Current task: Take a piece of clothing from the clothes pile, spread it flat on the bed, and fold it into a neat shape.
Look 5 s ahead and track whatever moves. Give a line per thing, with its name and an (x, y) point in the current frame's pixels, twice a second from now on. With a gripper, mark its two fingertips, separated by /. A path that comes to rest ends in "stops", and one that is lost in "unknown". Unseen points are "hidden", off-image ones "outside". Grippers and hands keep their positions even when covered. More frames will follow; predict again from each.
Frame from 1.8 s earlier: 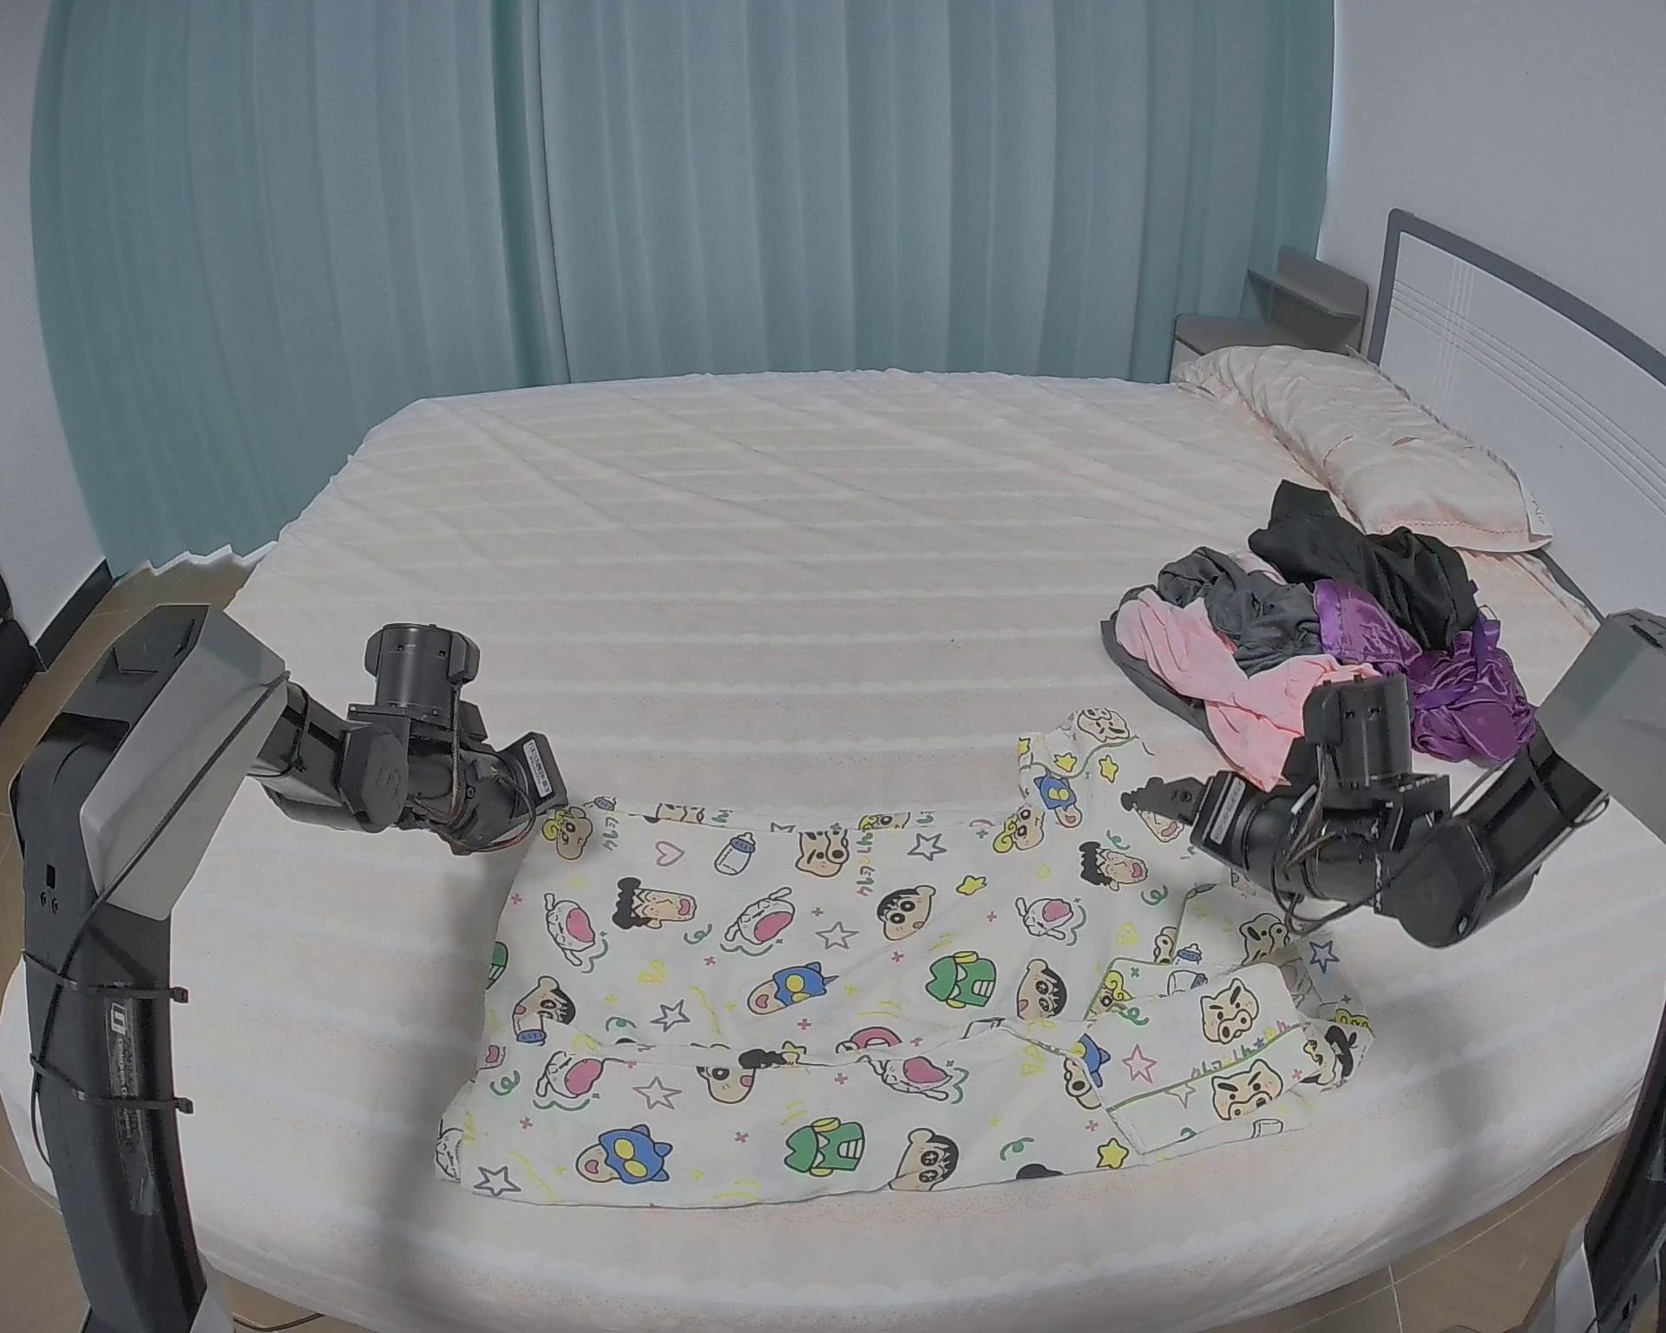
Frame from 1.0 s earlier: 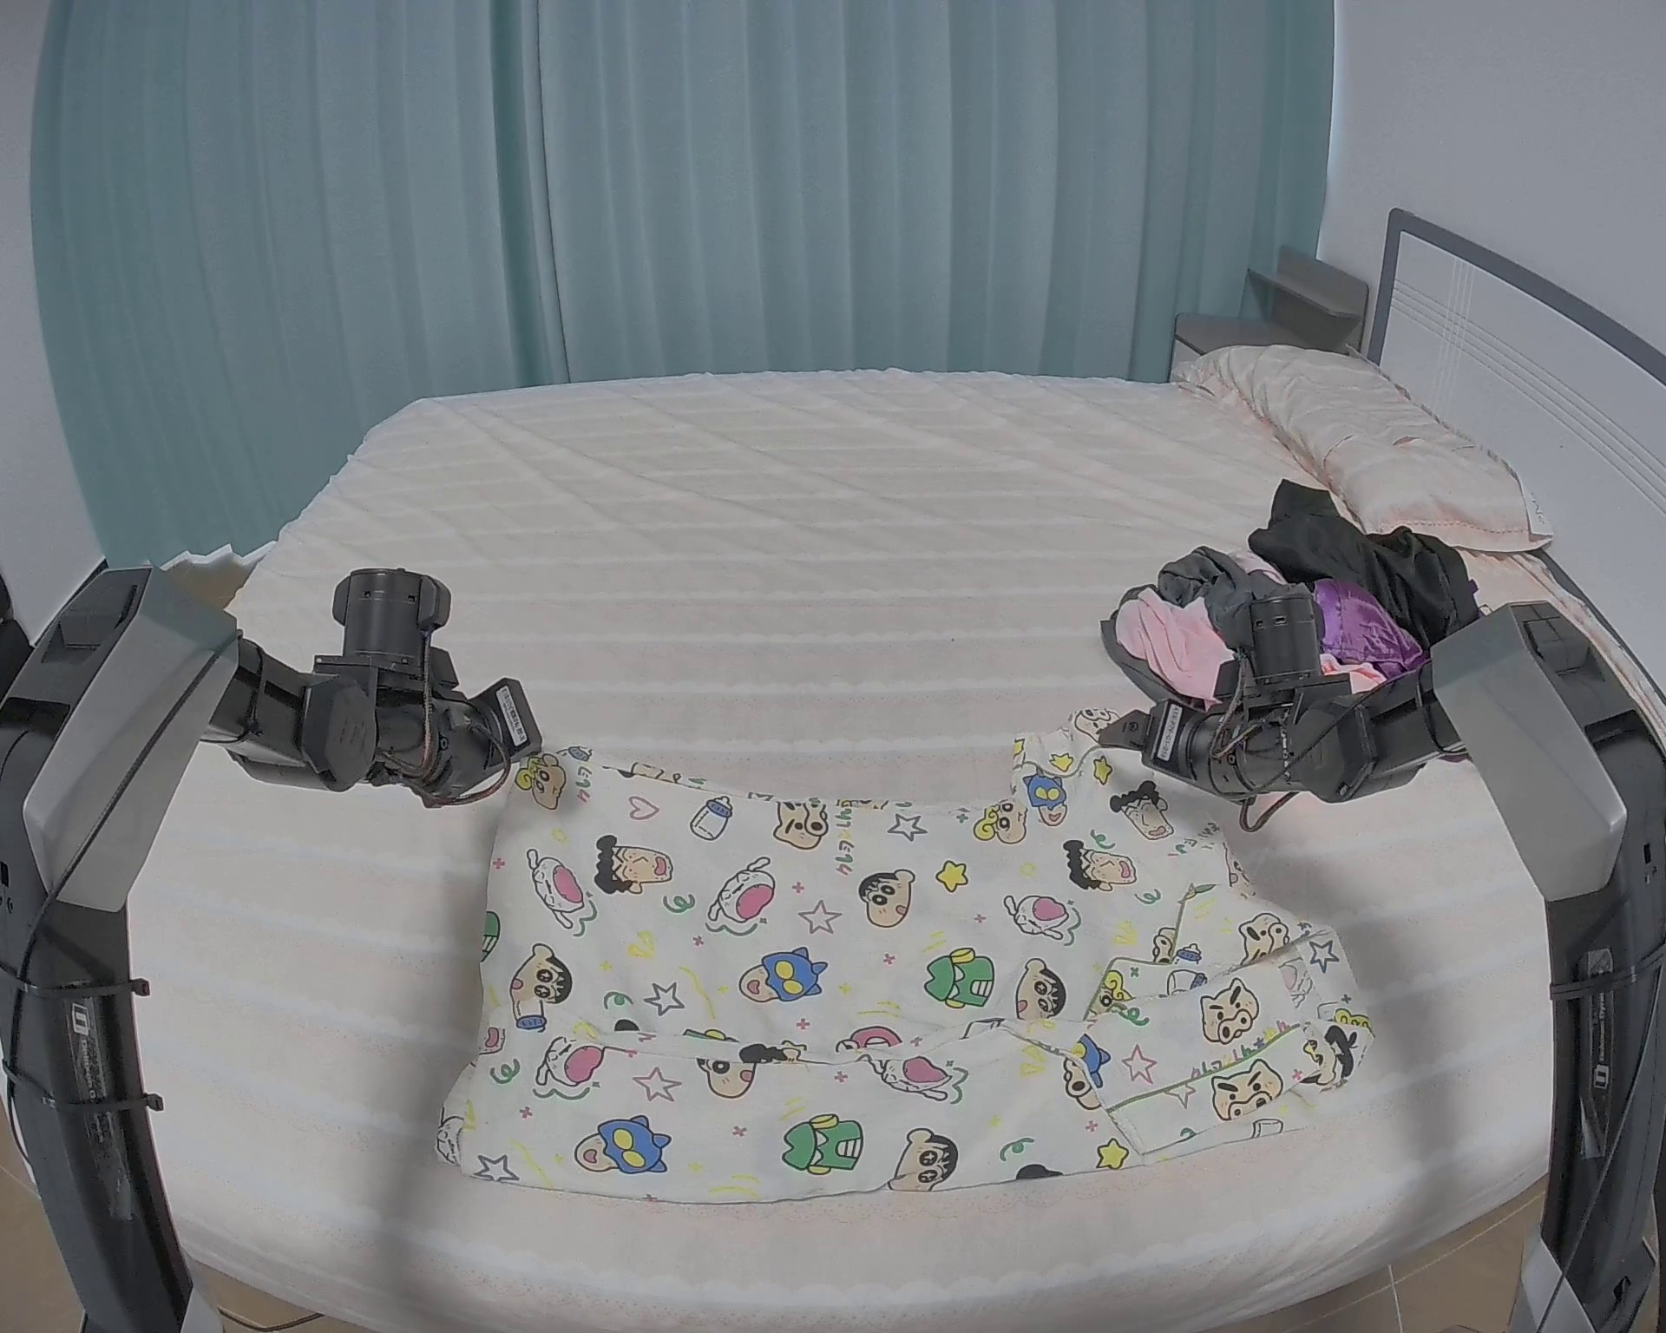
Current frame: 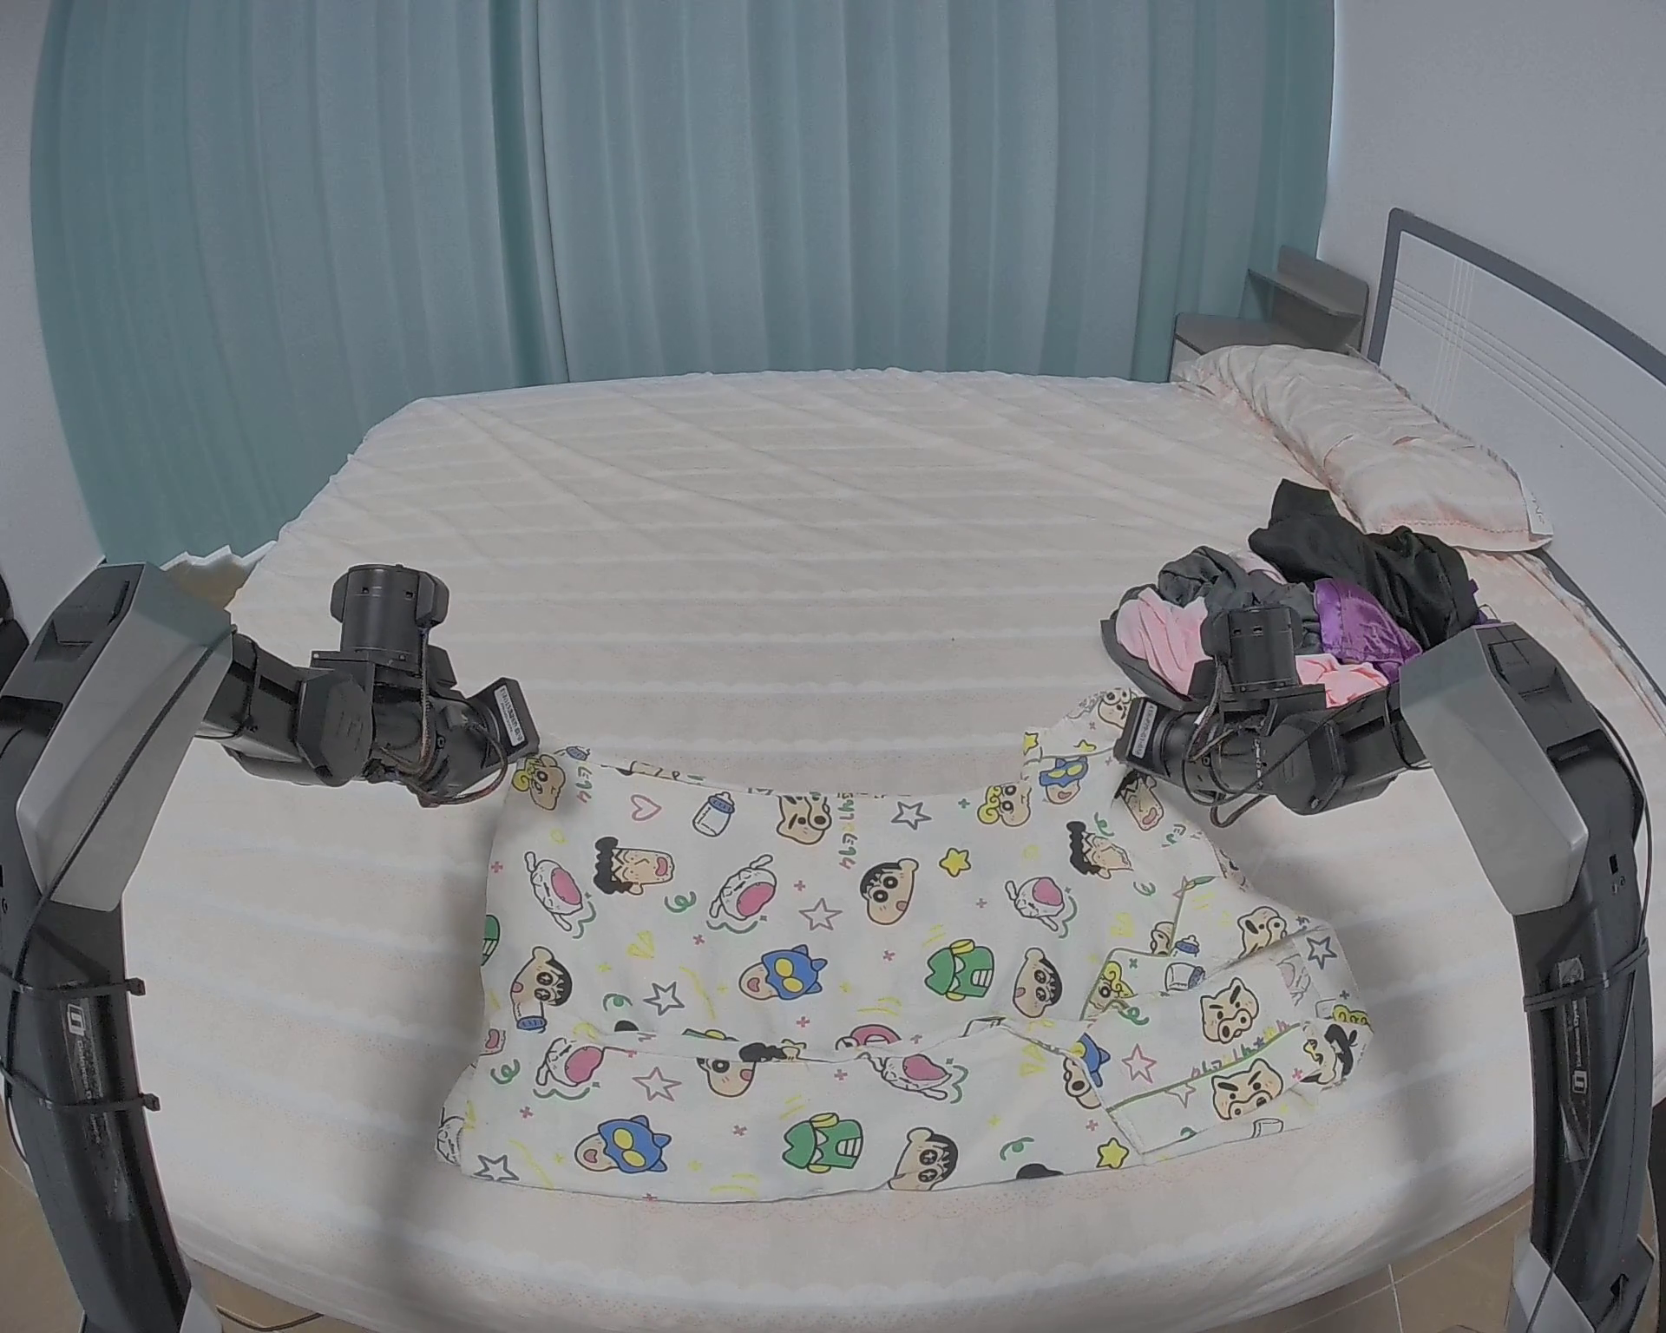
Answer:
white cartoon-print shirt: (890, 966) (890, 954) (890, 945) (893, 955) (898, 984) (895, 1010) (893, 1027) stops
robot's left gripper: (524, 753)/(529, 750) (508, 728)/(513, 725) (510, 752)/(515, 749) (496, 779)/(502, 776) (475, 846)/(481, 844) (479, 942)/(485, 941) (442, 976)/(537, 970) (404, 980)/(508, 943) (423, 978)/(507, 898) (424, 984)/(508, 904) (425, 992)/(509, 911)
robot's right gripper: (1123, 745)/(1128, 747) (1138, 709)/(1143, 711) (1140, 713)/(1145, 715) (1165, 738)/(1170, 739) (1189, 803)/(1194, 804) (1207, 895)/(1212, 895) (1171, 923)/(1254, 929) (1190, 875)/(1280, 922) (1170, 843)/(1246, 912) (1183, 842)/(1246, 927) (1220, 914)/(1224, 919)

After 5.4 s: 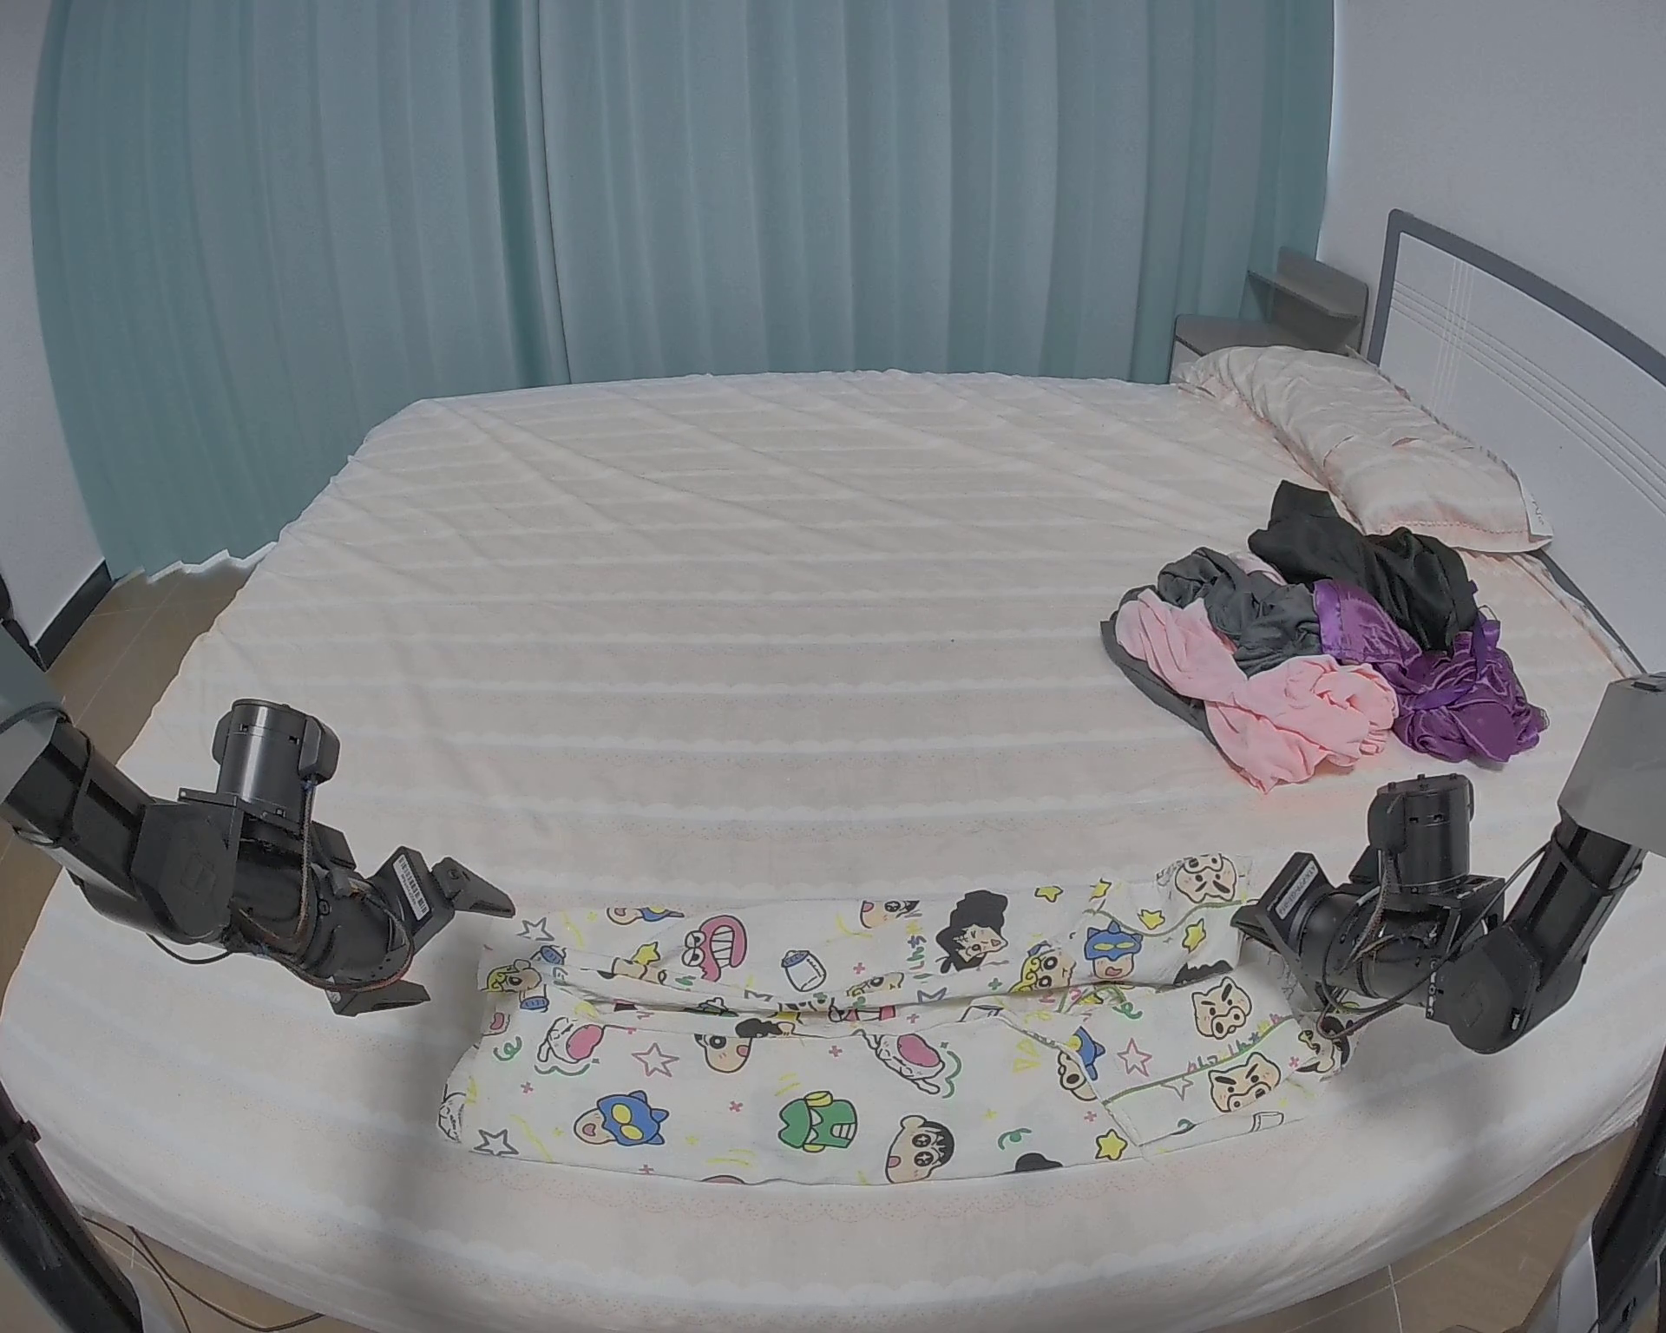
robot's left gripper: (425, 992)/(509, 912) (425, 993)/(509, 912) (426, 997)/(511, 917) (429, 1005)/(515, 926) (446, 1018)/(534, 943) stops
robot's right gripper: (1240, 915)/(1244, 920) (1238, 919)/(1268, 954) (1221, 820)/(1292, 896) (1063, 796)/(1161, 845) (1039, 851)/(1144, 877) (1084, 874)/(1091, 875) (1058, 851)/(1065, 853) (1030, 819)/(1136, 854) (1122, 859)/(1212, 919) (1096, 805)/(1191, 869) (978, 869)/(1083, 921)

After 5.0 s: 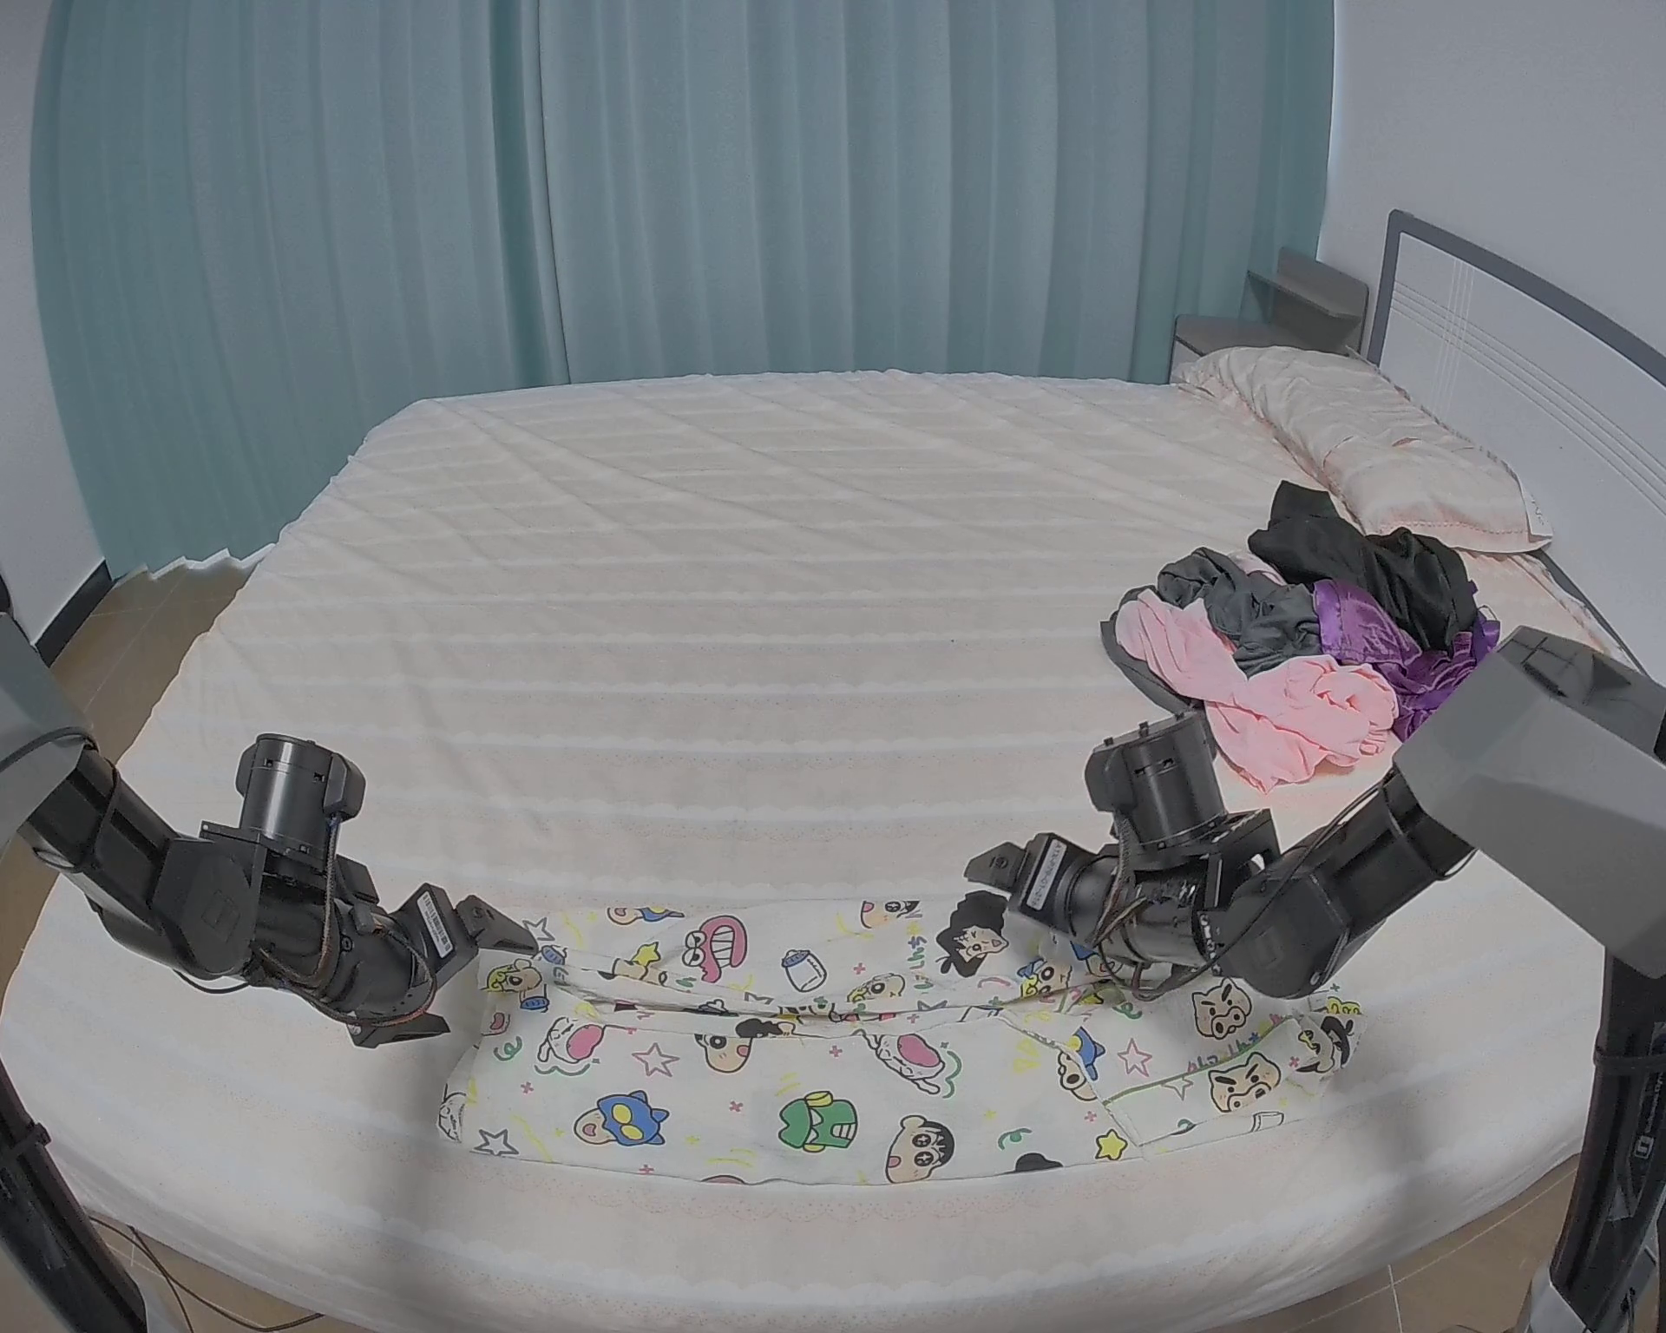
robot's left gripper: (445, 1024)/(532, 948) (445, 1025)/(532, 950) (445, 1025)/(532, 949) (445, 1025)/(532, 949) (441, 1020)/(528, 943) (439, 1018)/(525, 941) (444, 959)/(530, 882) (477, 968)/(570, 924) (479, 965)/(572, 937) (475, 964)/(569, 944) (494, 946)/(587, 928)
robot's right gripper: (978, 869)/(1083, 921) (986, 870)/(1090, 922) (1156, 885)/(1250, 945) (1185, 883)/(1273, 946) (1211, 920)/(1216, 924) (1228, 927)/(1240, 935) (1203, 905)/(1289, 967) (1196, 909)/(1283, 970) (1188, 916)/(1277, 975) stops

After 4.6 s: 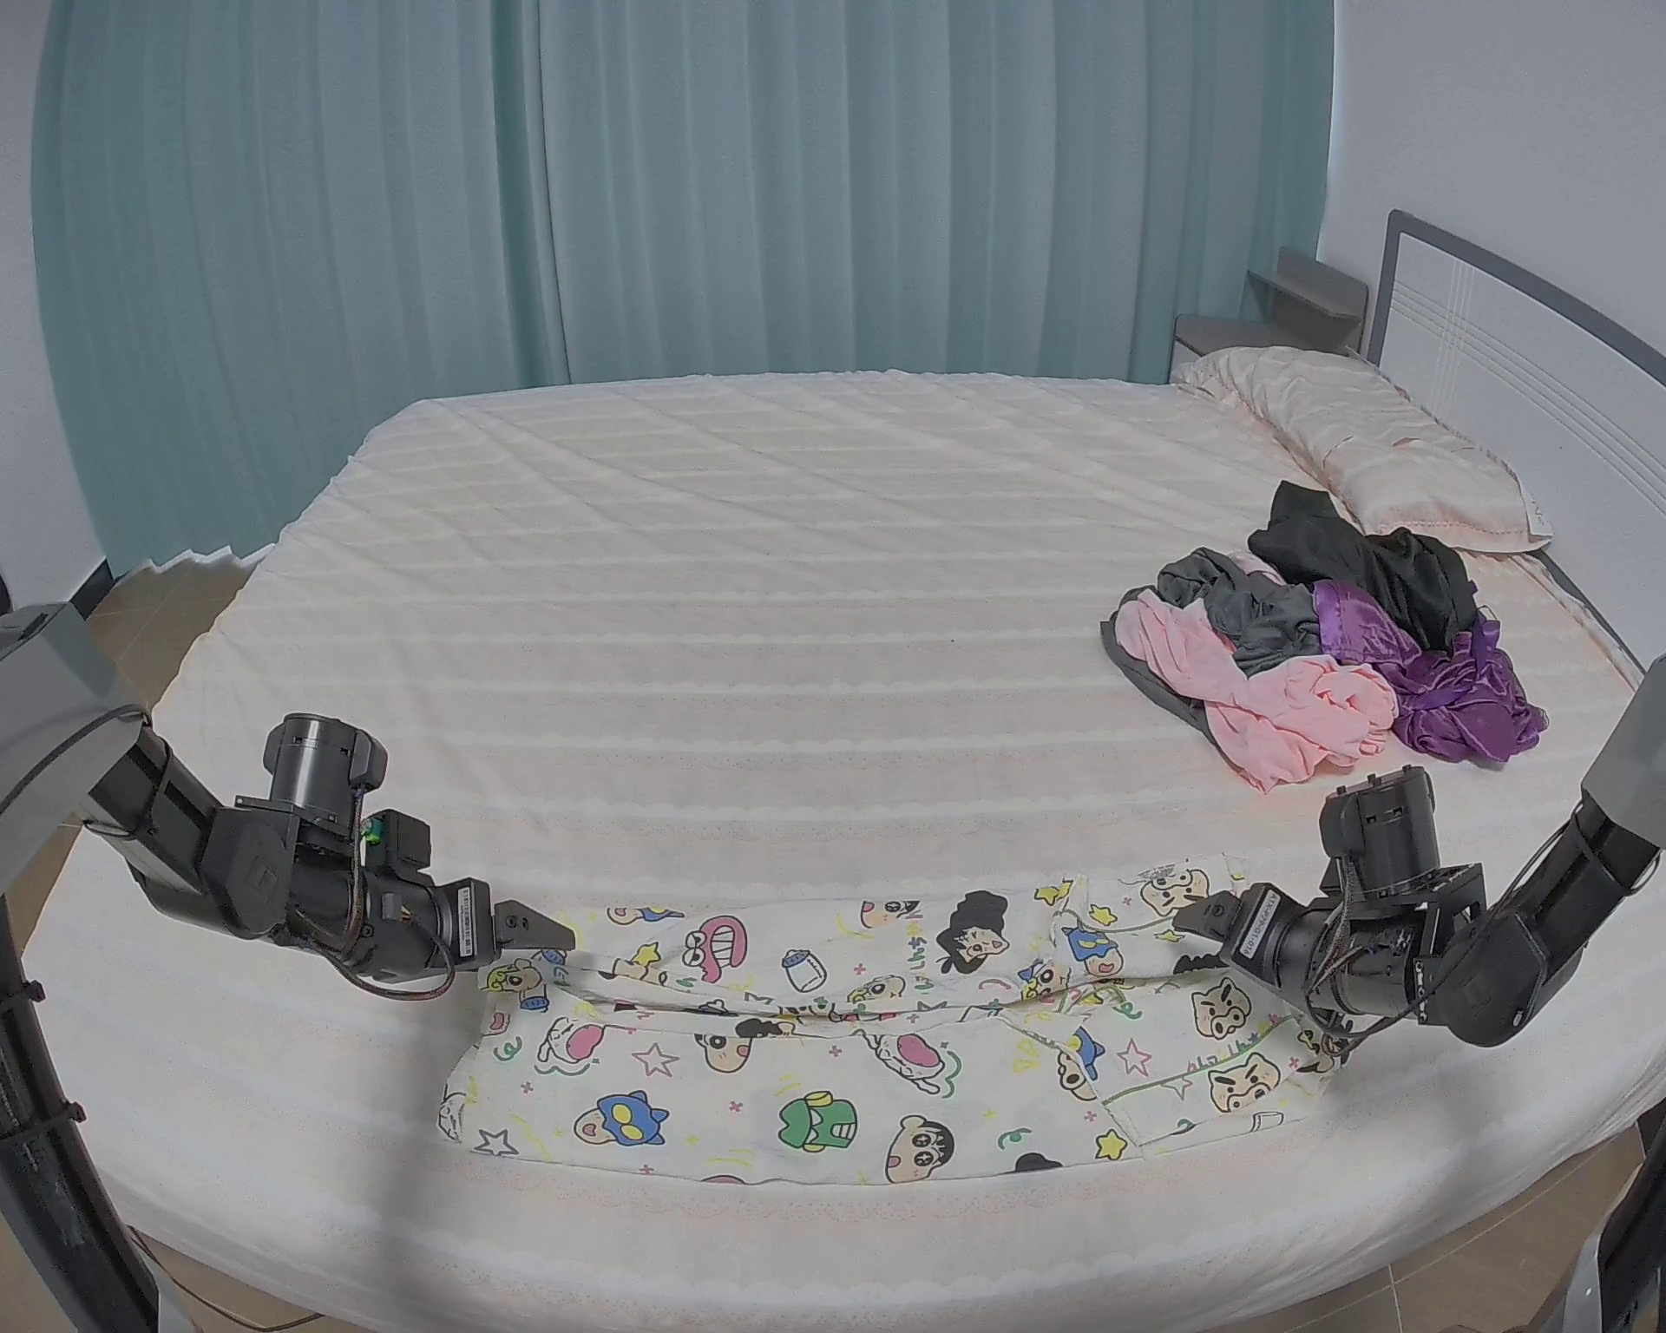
robot's left gripper: (477, 962)/(571, 942) (498, 947)/(592, 929) (526, 950)/(531, 949) (521, 910)/(526, 909) (518, 823)/(523, 822) (478, 881)/(483, 880) (467, 975)/(472, 974) (464, 1012)/(470, 1011) (400, 1014)/(489, 992) (404, 979)/(496, 929) (454, 1019)/(559, 1001)
robot's right gripper: (1182, 919)/(1272, 977) (1181, 922)/(1272, 981) (1185, 892)/(1277, 949) (1126, 872)/(1227, 918) (1102, 890)/(1204, 928) (1101, 902)/(1202, 939) (1104, 903)/(1205, 943) (1105, 900)/(1205, 944) (1141, 853)/(1238, 909) (1283, 922)/(1371, 989) (1351, 948)/(1426, 1021)

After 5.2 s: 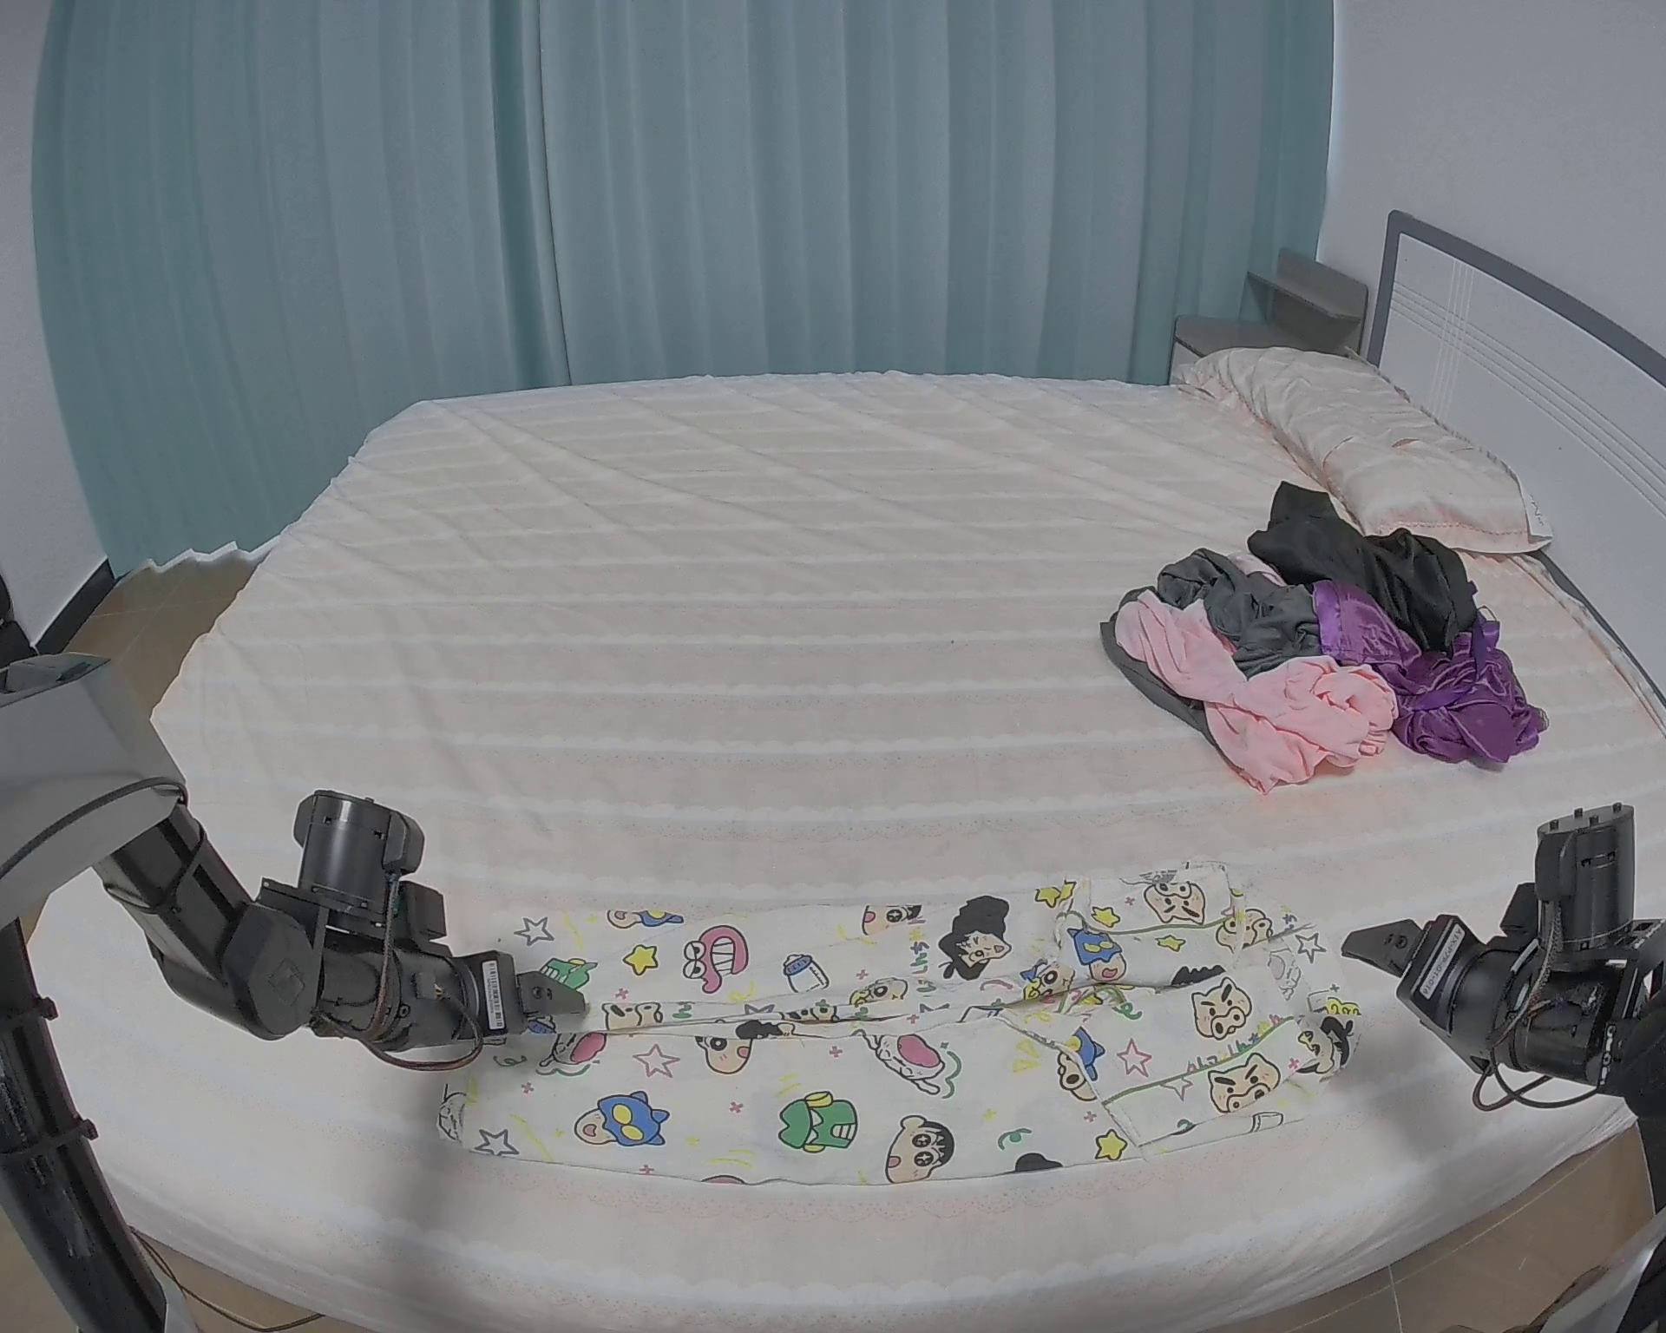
white cartoon-print shirt: (895, 1031) (895, 1031) (890, 1031) (807, 1031) (800, 1029) (793, 1027) (786, 1026) (810, 1029) (834, 1033) (853, 1033) (851, 1015)
robot's left gripper: (473, 1020)/(579, 1004) (518, 1041)/(581, 1036) (526, 1027)/(536, 1026) (417, 992)/(426, 991) (259, 909)/(267, 905) (393, 903)/(403, 900) (726, 906)/(742, 904) (918, 927)/(934, 923) (883, 919)/(1055, 862) (819, 949)/(984, 895) (627, 1063)/(764, 1002)
robot's right gripper: (1351, 944)/(1425, 1014) (1349, 960)/(1424, 1027) (1342, 966)/(1417, 1033) (1343, 966)/(1417, 1033) (1345, 964)/(1419, 1031) (1345, 963)/(1419, 1031) (1344, 963)/(1418, 1030) (1336, 964)/(1412, 1030) stops

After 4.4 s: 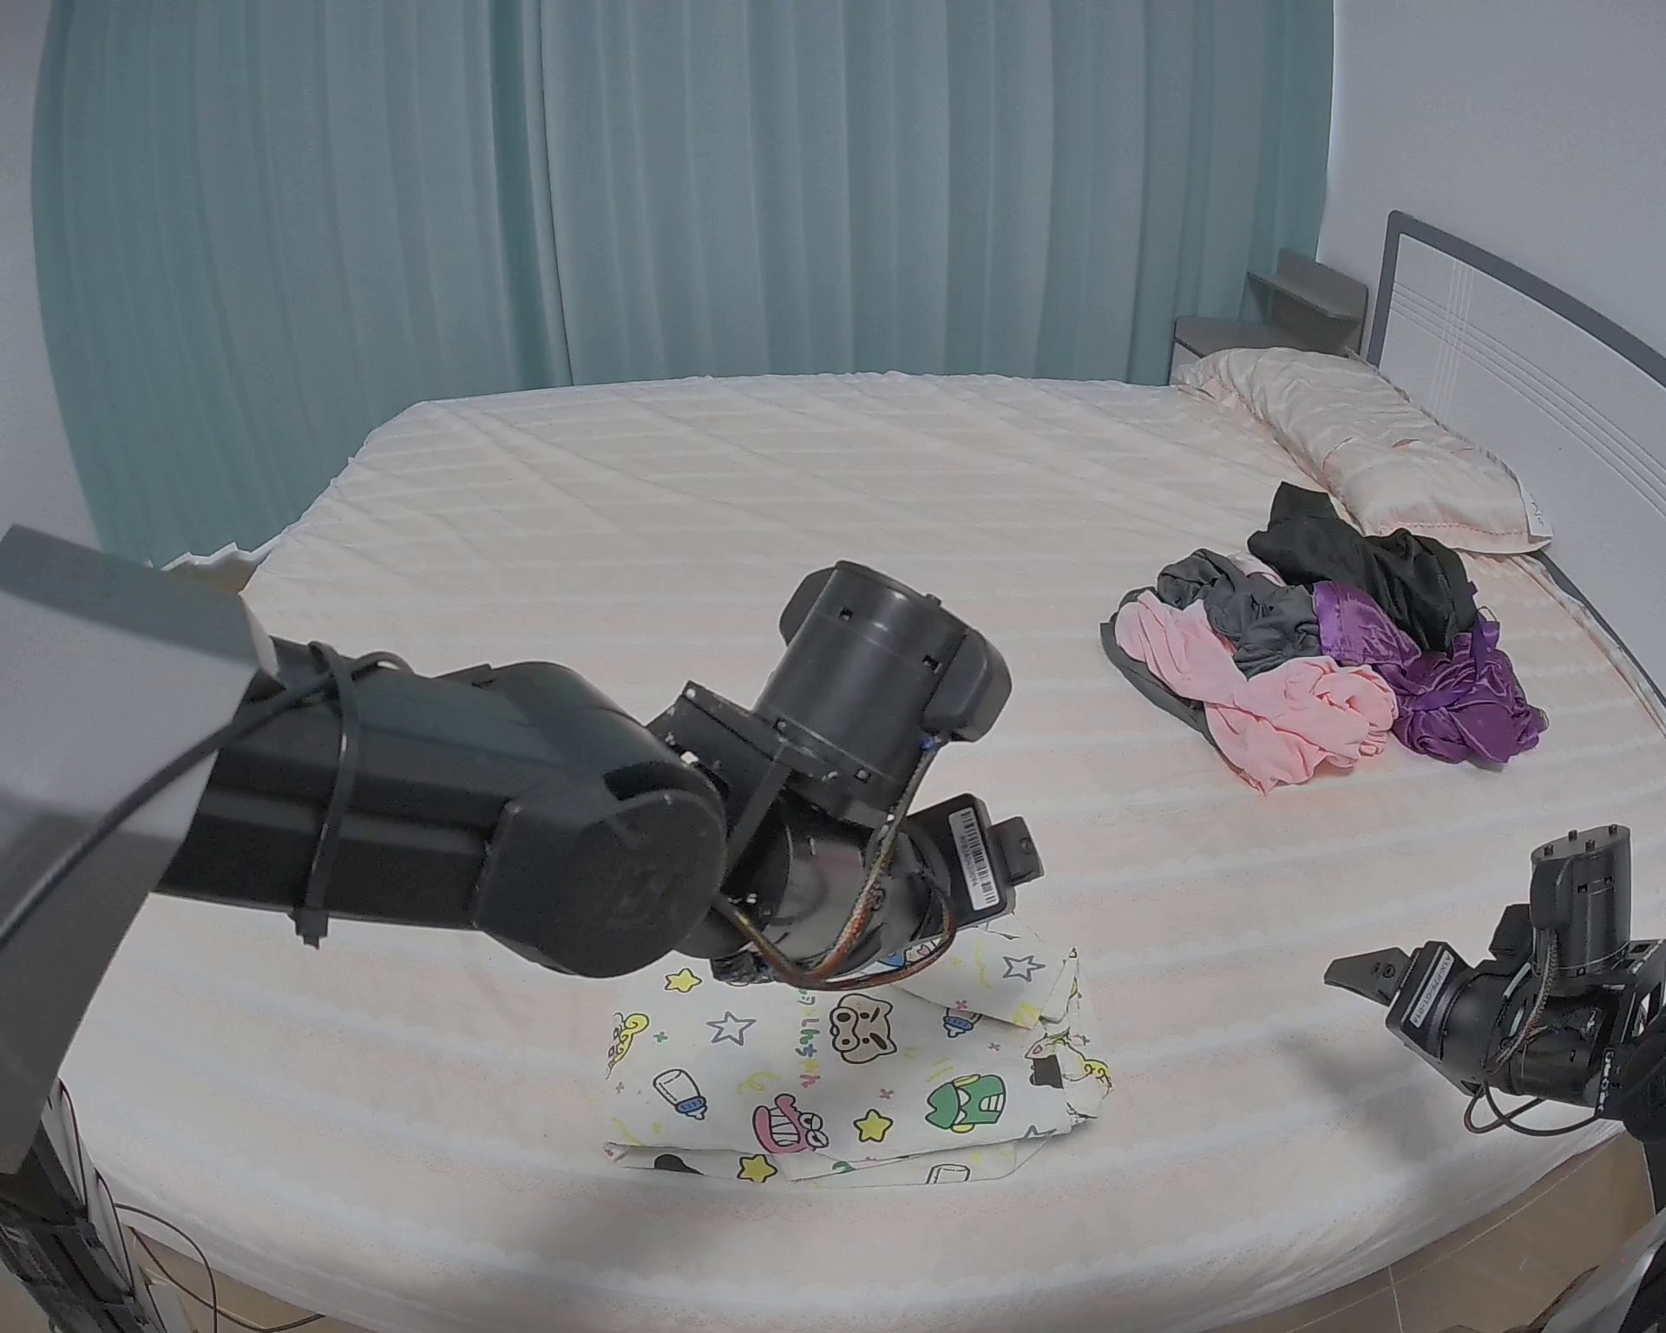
white cartoon-print shirt: (854, 1036) (852, 1018) (850, 1000) (878, 990) (947, 994) (987, 1005) stops
robot's left gripper: (856, 930)/(1024, 873) (663, 1034)/(807, 976) (558, 1112)/(678, 1036) (559, 1117)/(671, 1033) (547, 1110)/(656, 1023) (551, 1103)/(658, 1015) (549, 1110)/(656, 1023) stops
robot's right gripper: (1333, 971)/(1410, 1035) (1332, 973)/(1408, 1038) (1328, 978)/(1405, 1042) (1328, 965)/(1401, 1032) (1279, 914)/(1333, 1012) (1105, 845)/(1178, 942) (1041, 909)/(1123, 990) (1032, 926)/(1125, 1000) (1045, 907)/(1133, 981) (1082, 737)/(1155, 824) (1111, 730)/(1185, 813)

